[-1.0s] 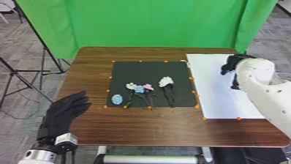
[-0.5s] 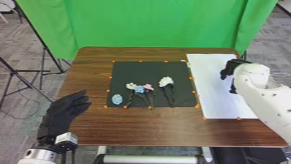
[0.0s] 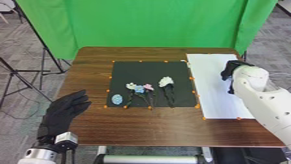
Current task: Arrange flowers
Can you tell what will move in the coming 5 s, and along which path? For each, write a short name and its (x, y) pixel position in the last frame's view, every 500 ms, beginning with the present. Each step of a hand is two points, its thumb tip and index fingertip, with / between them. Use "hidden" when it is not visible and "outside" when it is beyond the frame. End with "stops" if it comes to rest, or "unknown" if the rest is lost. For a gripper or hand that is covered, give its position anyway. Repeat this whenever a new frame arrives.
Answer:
right robot hand: (229, 78)/(224, 80) (233, 82)/(229, 83) (234, 84)/(231, 84) (223, 80)/(219, 80) (204, 74)/(200, 73) (186, 88)/(182, 87) (182, 94)/(177, 92) (182, 96)/(178, 95) (183, 98)/(178, 96) (183, 97)/(177, 95) (185, 90)/(179, 88)

